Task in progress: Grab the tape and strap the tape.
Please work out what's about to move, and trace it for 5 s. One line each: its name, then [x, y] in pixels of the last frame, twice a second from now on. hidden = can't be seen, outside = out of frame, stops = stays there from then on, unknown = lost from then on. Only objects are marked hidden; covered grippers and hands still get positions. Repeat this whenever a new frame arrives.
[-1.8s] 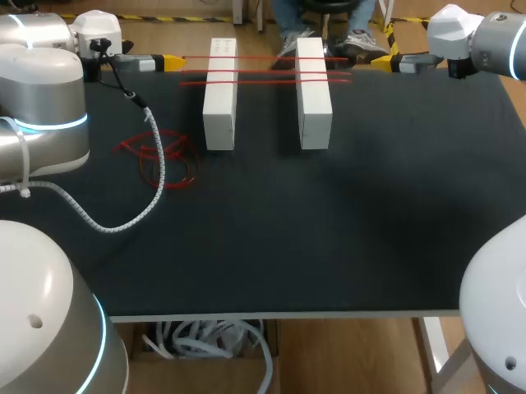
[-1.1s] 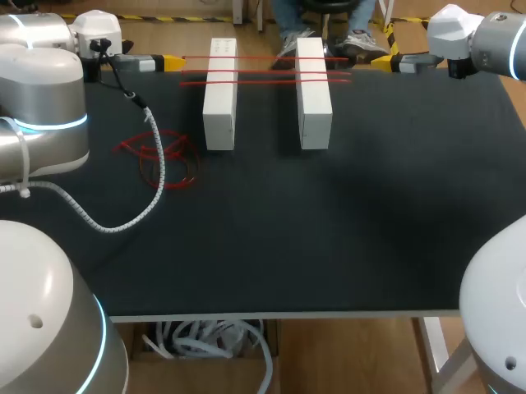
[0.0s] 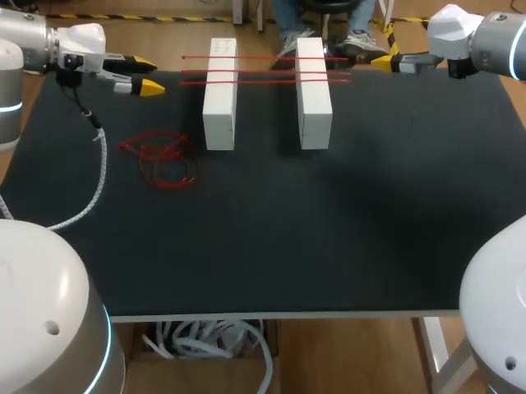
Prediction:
robot's left gripper: [154, 77] [158, 79] [163, 81] [170, 82] [174, 80] [175, 76] [177, 74] [180, 80] [181, 85] stops

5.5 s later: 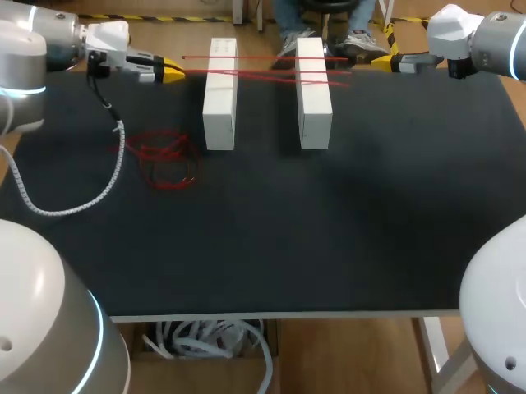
red zip tie: [265, 77] [264, 66] [264, 51] [266, 33] [266, 18] [266, 6] stops
robot's left gripper: [179, 71] [177, 56] [179, 39] [179, 26] [178, 19] [176, 12] stops

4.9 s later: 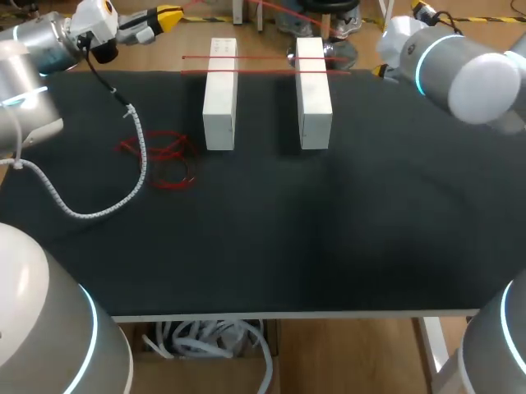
robot's right gripper: [395, 37] [382, 36] [386, 37] [385, 32] [380, 34] [374, 37] [375, 37] [376, 55] stops

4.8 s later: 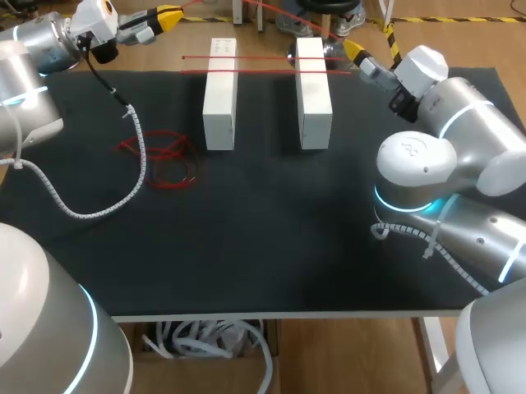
robot's right gripper: [373, 55] [374, 49] [379, 47] [374, 33] [369, 39] [350, 37] [344, 32] [345, 30] [342, 31] [338, 39] [345, 45]

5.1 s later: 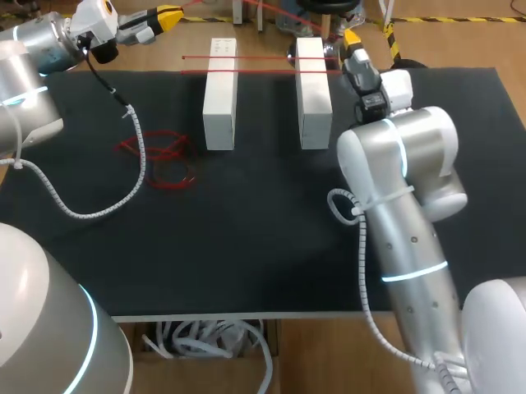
robot's right gripper: [344, 45] [343, 46] [337, 47] [340, 40] [339, 41] [338, 35] [342, 32] [346, 27] [343, 29] [343, 28] [345, 23]

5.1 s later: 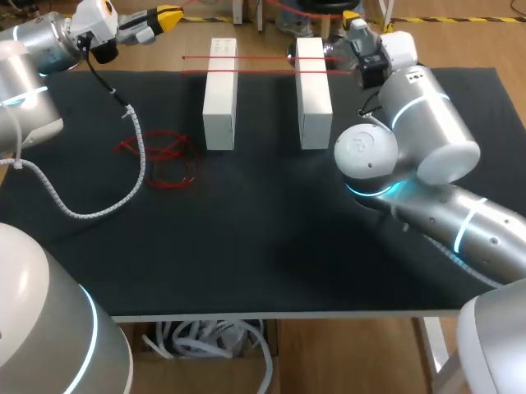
red zip tie: [266, 2] [269, 2] [269, 2] [271, 2] [269, 2] [267, 9] [266, 20] [265, 32] [265, 38] stops
robot's left gripper: [176, 12] [176, 12] [176, 12] [176, 12] outside outside outside outside outside outside outside

